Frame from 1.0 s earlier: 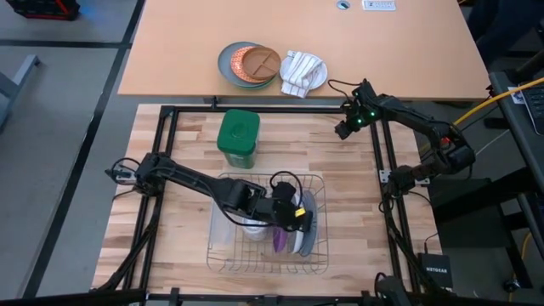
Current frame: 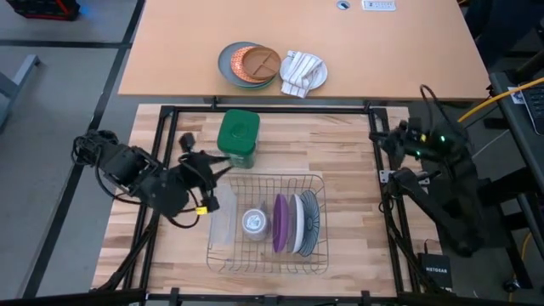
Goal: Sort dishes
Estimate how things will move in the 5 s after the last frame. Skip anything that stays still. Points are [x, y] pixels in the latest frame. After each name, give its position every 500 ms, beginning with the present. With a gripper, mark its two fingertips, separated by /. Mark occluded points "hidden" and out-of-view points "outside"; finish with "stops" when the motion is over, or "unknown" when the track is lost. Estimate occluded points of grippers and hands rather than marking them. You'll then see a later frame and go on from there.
robot's left gripper: [231, 157]/[234, 164] [209, 152]/[213, 157] [240, 190]/[241, 195] [226, 164]/[227, 169] [204, 160]/[204, 165] [204, 157]/[204, 162] [204, 156]/[205, 161] [204, 157]/[205, 161] stops
robot's right gripper: [369, 134]/[369, 132] [370, 139]/[369, 137] [368, 135]/[368, 134] [367, 139]/[367, 137] [368, 125]/[368, 123] [343, 121]/[344, 119] [315, 151]/[315, 148] [326, 162]/[327, 159] [338, 158]/[339, 155] [342, 160]/[343, 157] [340, 166]/[340, 164]

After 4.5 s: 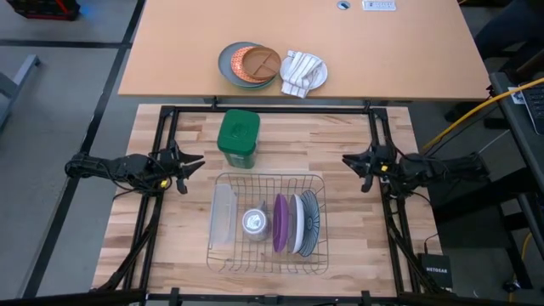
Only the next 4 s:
robot's right gripper: [342, 160]/[343, 157] [340, 166]/[340, 164] [338, 173]/[338, 170] stops

